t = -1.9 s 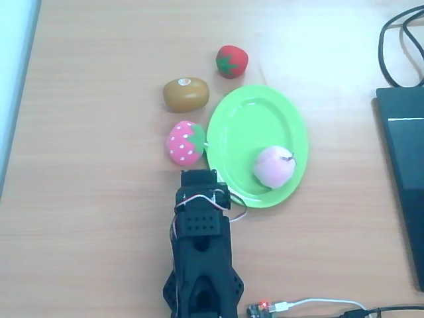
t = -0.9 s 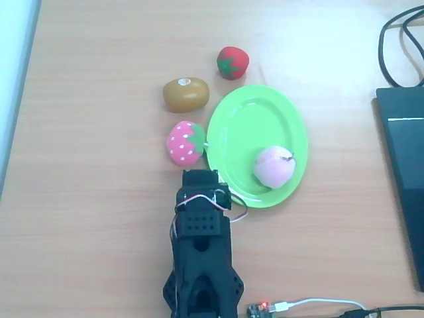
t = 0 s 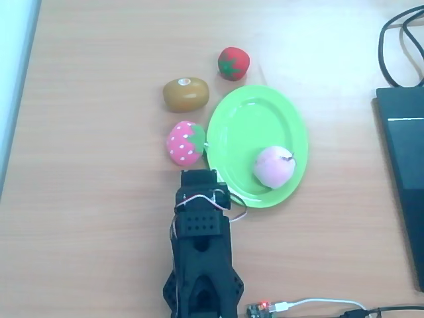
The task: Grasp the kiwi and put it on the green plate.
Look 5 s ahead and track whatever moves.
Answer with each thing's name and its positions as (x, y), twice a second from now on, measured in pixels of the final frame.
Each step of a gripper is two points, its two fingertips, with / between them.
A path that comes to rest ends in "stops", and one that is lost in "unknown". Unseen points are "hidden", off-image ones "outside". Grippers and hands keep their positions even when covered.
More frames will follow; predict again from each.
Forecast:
gripper: (201, 199)/(201, 199) (200, 197)/(200, 197) (201, 142)/(201, 141) (204, 117)/(203, 117) (200, 113)/(197, 89) (201, 108)/(198, 77) (198, 103)/(195, 67) (193, 111)/(188, 71) (192, 117)/(189, 78) (192, 118)/(189, 83) (192, 115)/(190, 88)

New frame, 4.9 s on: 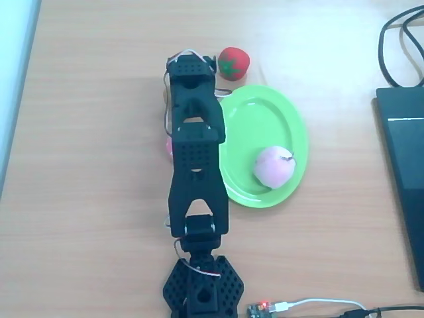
brown kiwi: (186, 95) (187, 92) (189, 76) (242, 89) (265, 112) (267, 120) stops
gripper: (192, 115)/(190, 88) (192, 112)/(190, 85) (195, 94)/(193, 64) (239, 107)/(244, 77) (266, 131)/(276, 105) (262, 141)/(273, 115) (259, 141)/(270, 111) (248, 138)/(259, 103) (229, 122)/(236, 80) (205, 103)/(205, 89) (188, 130)/(188, 130)

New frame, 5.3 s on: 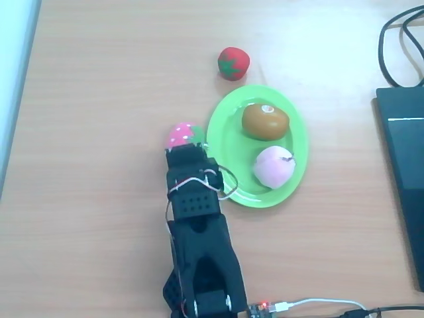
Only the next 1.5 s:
gripper: (188, 159)/(188, 158) (193, 179)/(193, 179) (200, 197)/(200, 196) (202, 197)/(202, 197)

